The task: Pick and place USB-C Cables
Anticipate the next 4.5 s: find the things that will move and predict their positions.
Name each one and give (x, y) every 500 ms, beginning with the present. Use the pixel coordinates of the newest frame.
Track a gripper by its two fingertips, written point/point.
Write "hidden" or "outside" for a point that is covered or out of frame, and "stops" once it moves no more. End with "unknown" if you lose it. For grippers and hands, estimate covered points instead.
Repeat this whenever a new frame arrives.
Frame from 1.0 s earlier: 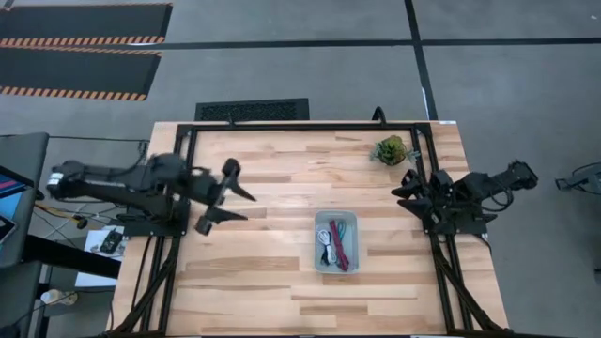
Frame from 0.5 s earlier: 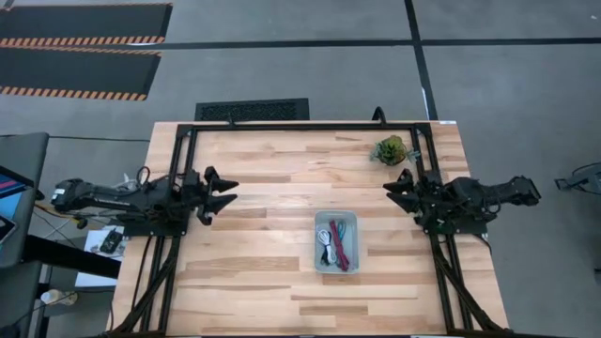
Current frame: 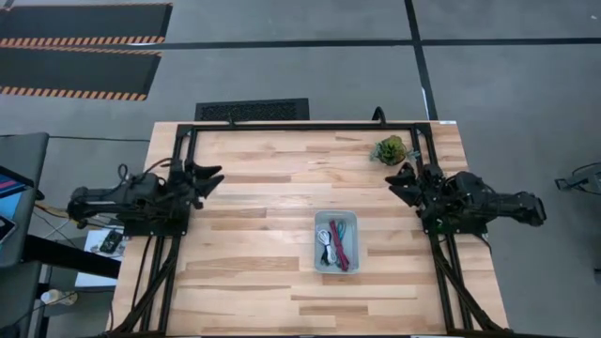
robot's left gripper: (222, 170)/(223, 178) (234, 187)/(234, 197) stops
robot's right gripper: (388, 185)/(384, 177) (386, 194)/(382, 185) (375, 206)/(373, 197) stops

